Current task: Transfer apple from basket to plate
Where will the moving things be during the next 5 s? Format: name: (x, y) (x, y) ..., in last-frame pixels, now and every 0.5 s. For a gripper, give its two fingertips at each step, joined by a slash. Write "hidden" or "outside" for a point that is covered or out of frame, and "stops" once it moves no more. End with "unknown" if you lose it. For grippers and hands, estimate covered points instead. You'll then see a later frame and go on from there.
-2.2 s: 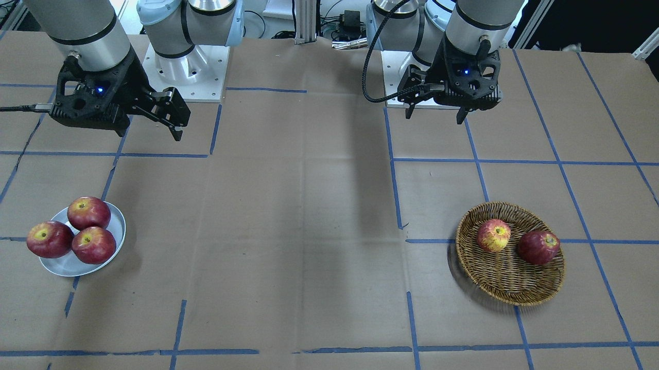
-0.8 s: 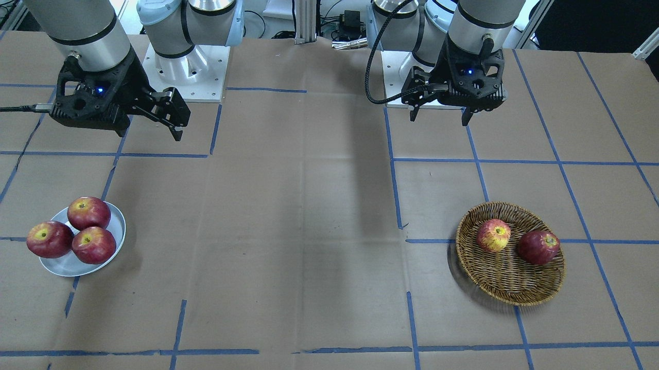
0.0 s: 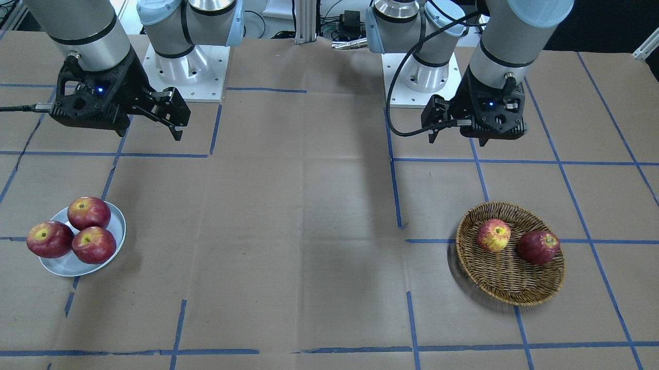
red-yellow apple: (493, 235) (493, 235) (493, 235) (493, 235) (493, 235) (493, 235) (494, 237) (494, 237) (493, 237) (491, 235) (432, 222)
robot's left gripper: (479, 144)/(433, 141) (518, 187)/(477, 183) (528, 218)/(490, 219) (521, 223)/(486, 228) (516, 224)/(482, 231) (512, 224)/(480, 231) (511, 229)/(479, 236) (509, 233)/(478, 240) (506, 235)/(480, 240) (502, 233)/(478, 239) (445, 217)/(421, 225)

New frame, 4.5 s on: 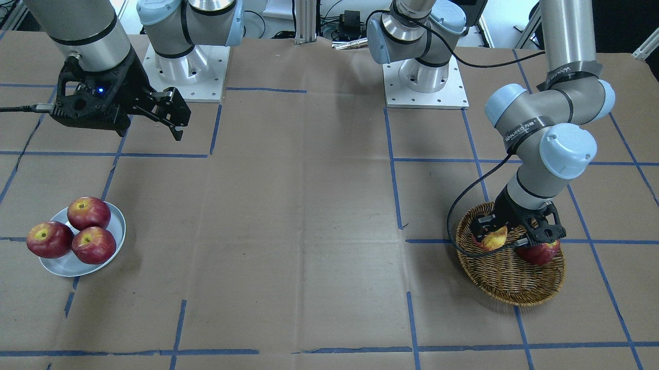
red-yellow apple: (491, 235) (427, 220) (376, 225) (326, 232) (298, 237) stops
robot's left gripper: (499, 232)/(476, 238) (438, 216)/(414, 224) (369, 220)/(345, 229) (319, 231)/(294, 239) (313, 235)/(288, 242) (313, 233)/(284, 242) (335, 217)/(296, 225) (415, 168)/(370, 169) (470, 139)/(423, 131) (474, 130)/(426, 123) (470, 126)/(422, 122)
robot's right gripper: (178, 136)/(128, 133) (178, 136)/(128, 133) (178, 136)/(128, 132) (178, 136)/(127, 132) (178, 136)/(128, 132) (178, 136)/(128, 132) (178, 136)/(128, 132) (178, 136)/(128, 132) (214, 148)/(164, 145) (301, 184)/(254, 179) (318, 217)/(276, 212)

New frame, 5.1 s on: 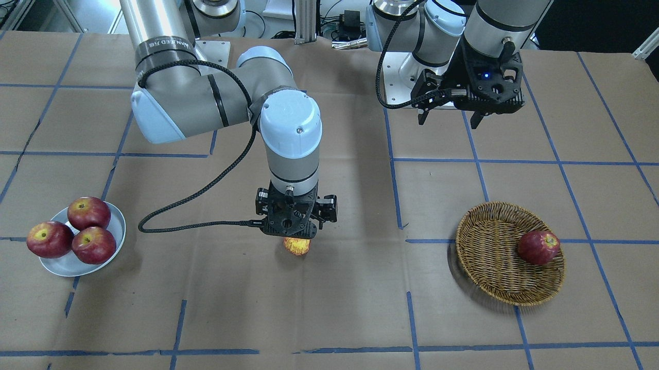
red-yellow apple: (298, 237) hidden hidden hidden hidden (242, 233) (186, 231) (113, 229) (61, 226) (62, 224) (63, 221)
robot's left gripper: (470, 126)/(422, 122) (469, 125)/(422, 121) (468, 127)/(421, 123) (468, 127)/(421, 123) (468, 127)/(421, 123) (469, 126)/(422, 122) (469, 125)/(422, 120) (468, 119)/(421, 115) (463, 114)/(416, 109) stops
robot's right gripper: (318, 222)/(277, 217) (316, 236)/(277, 233) (316, 238)/(279, 235) (313, 239)/(281, 238) (308, 242)/(286, 241) (278, 236)/(253, 235) (168, 217)/(140, 220) (91, 211)/(64, 217) (79, 227)/(51, 233) stops

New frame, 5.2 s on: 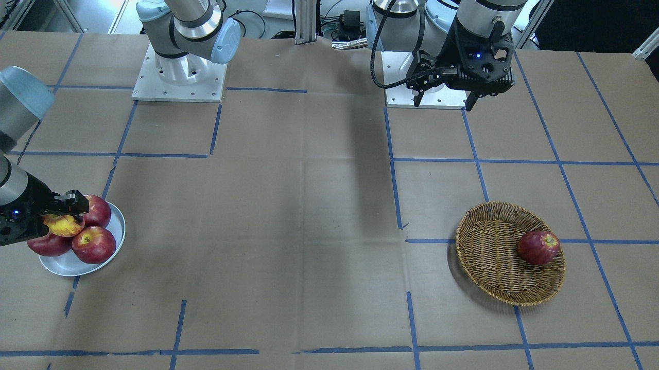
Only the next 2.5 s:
robot's right gripper: (82, 219)/(56, 225) (86, 214)/(49, 223) (70, 212)/(22, 222) (65, 200)/(10, 211) (117, 177)/(61, 183) (178, 145)/(126, 146)

